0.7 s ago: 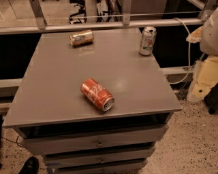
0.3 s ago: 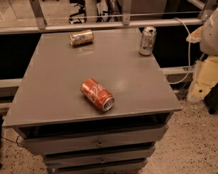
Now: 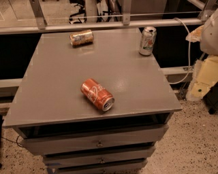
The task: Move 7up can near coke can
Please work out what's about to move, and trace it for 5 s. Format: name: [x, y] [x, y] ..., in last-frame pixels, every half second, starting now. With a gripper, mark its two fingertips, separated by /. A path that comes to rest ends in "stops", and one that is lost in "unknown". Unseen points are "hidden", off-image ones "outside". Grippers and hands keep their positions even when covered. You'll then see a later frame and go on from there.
silver 7up can: [148, 41] [148, 41] [148, 41] [148, 41] [148, 41] [148, 41] [148, 40] [147, 39] [145, 37] [142, 37] [134, 51]
robot gripper with yellow fingers: [191, 99]/[186, 38] [184, 91]/[187, 39] [171, 74]/[183, 35] [158, 57]/[175, 28] [151, 46]/[167, 25] [148, 45]/[160, 28] [145, 43]/[152, 31] [142, 42]/[147, 33] [141, 39]/[145, 30] [138, 40]/[142, 31] [132, 55]/[135, 45]

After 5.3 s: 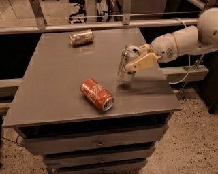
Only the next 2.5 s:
silver 7up can: [129, 63] [125, 71] [122, 79] [120, 84] stops
robot gripper with yellow fingers: [127, 68]/[129, 56] [125, 76]/[126, 62] [122, 85]/[122, 69] [124, 92]/[120, 71] [134, 97]/[122, 65] [141, 100]/[124, 60]

